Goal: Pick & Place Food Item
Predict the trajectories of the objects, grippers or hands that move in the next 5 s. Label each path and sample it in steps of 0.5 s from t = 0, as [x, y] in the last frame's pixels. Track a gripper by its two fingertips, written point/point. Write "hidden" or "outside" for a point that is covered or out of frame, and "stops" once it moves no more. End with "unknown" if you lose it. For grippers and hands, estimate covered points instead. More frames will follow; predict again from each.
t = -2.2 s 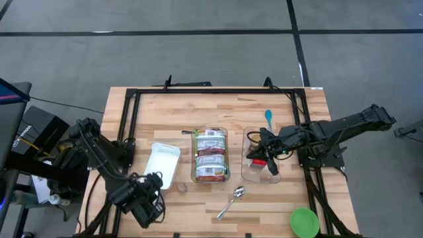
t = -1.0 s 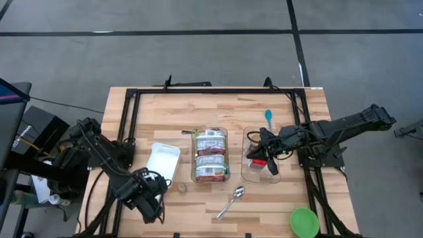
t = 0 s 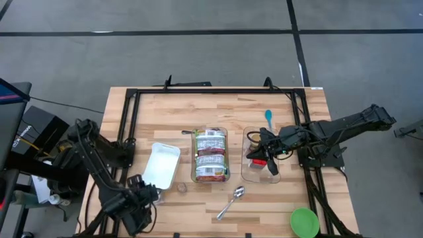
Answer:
robot's left gripper: [147, 191]/[150, 206] [145, 193]/[149, 207] [148, 192]/[152, 206] [152, 191]/[156, 204] [157, 191]/[159, 205] [158, 191]/[160, 205] [157, 193]/[159, 207] [158, 192]/[160, 206] [157, 191]/[159, 204] [158, 193]/[159, 203] [158, 195]/[160, 204]

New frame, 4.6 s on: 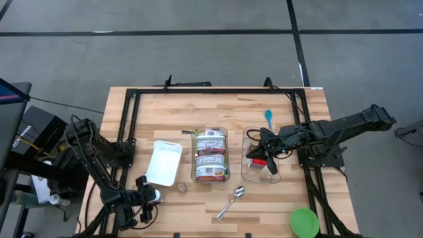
white-capped spice bottle: [158, 197] [159, 198] [159, 198] [160, 199] [163, 193] [171, 180] [187, 168] [213, 165] [226, 163] stops
robot's left gripper: [158, 194]/[159, 203] [159, 195]/[160, 204] [159, 196]/[161, 204] [160, 196]/[161, 205] [161, 202]/[162, 210] [174, 186]/[173, 195] [192, 169]/[192, 176] [218, 167]/[218, 174] [228, 164]/[228, 172] stops
robot's right gripper: [246, 157]/[246, 157] [246, 157]/[246, 157] [245, 159]/[245, 159] [245, 158]/[245, 158] [244, 156]/[244, 156] [242, 157]/[242, 157] [236, 160]/[236, 160] [237, 154]/[237, 154] [239, 160]/[238, 153] [234, 160]/[233, 147] [231, 160]/[231, 148]

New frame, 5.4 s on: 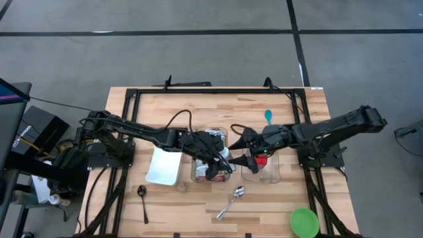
white-capped spice bottle: [227, 160] [227, 160] [227, 160] [227, 160] [228, 161] [234, 159] [246, 156] [253, 159] [250, 166] stops
robot's left gripper: [229, 160]/[230, 168] [228, 160]/[229, 168] [228, 160]/[229, 168] [228, 160]/[229, 169] [228, 160]/[229, 171] [226, 161]/[226, 173] [221, 152]/[223, 165] [221, 147]/[223, 159] stops
robot's right gripper: [228, 161]/[228, 149] [225, 166]/[225, 153] [226, 165]/[226, 154] [226, 163]/[226, 155] [226, 163]/[226, 155] [230, 161]/[230, 154] [248, 156]/[249, 148] [256, 160]/[259, 152] [251, 170]/[255, 162] [247, 169]/[252, 162] [247, 166]/[253, 161]

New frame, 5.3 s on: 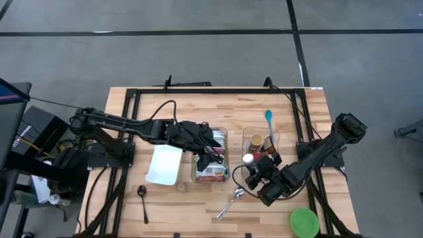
robot's left gripper: [221, 147]/[223, 159] [221, 147]/[223, 159] [222, 147]/[224, 159] [222, 147]/[224, 159] [222, 147]/[224, 159] [223, 143]/[225, 155] [225, 138]/[227, 149] [220, 135]/[222, 148] [214, 147]/[213, 161] [200, 131]/[205, 138] [201, 109]/[203, 115]
robot's right gripper: [247, 166]/[253, 161] [245, 168]/[251, 163] [246, 168]/[253, 163] [246, 168]/[254, 162] [246, 167]/[254, 162] [249, 163]/[257, 157] [256, 153]/[260, 149] [261, 148]/[262, 147] [261, 146]/[261, 146] stops

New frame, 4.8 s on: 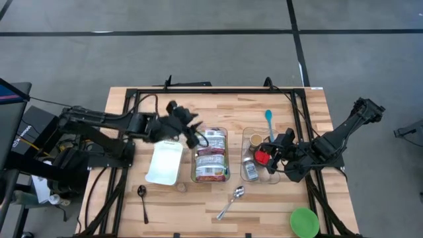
robot's left gripper: [199, 114]/[203, 120] [197, 104]/[199, 108] [196, 101]/[197, 104] [206, 105]/[206, 105] [211, 109]/[211, 109] [216, 110]/[216, 110] stops
robot's right gripper: [261, 144]/[261, 144] [260, 144]/[260, 144] [260, 132]/[260, 132] [270, 115]/[270, 115] [275, 116]/[275, 116] [276, 113]/[276, 113] [275, 112]/[275, 112] [271, 118]/[271, 118] [267, 119]/[271, 118] [267, 119]/[270, 119] [268, 125]/[272, 125]

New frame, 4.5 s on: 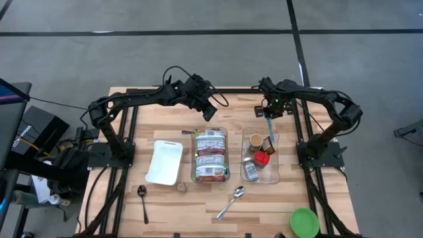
blue plastic spoon: [270, 125] [270, 125] [270, 125] [270, 125] [269, 125] [269, 124] [269, 121] [271, 112] [270, 102] [265, 100] [258, 105]
robot's left gripper: [216, 110]/[216, 110] [216, 110]/[216, 110] [216, 110]/[216, 110] [217, 110]/[217, 110] [217, 109]/[217, 109] [217, 109]/[217, 109] [217, 109]/[217, 109] [217, 109]/[217, 109] [220, 109]/[220, 109] [231, 116]/[231, 116] [236, 121]/[236, 121]
robot's right gripper: [267, 119]/[270, 119] [268, 125]/[272, 125] [267, 123]/[271, 123] [267, 126]/[271, 126] [268, 126]/[271, 126] [268, 126]/[269, 126] [268, 125]/[269, 125] [269, 114]/[269, 114] [269, 102]/[270, 102] [263, 98]/[263, 98] [254, 103]/[254, 102]

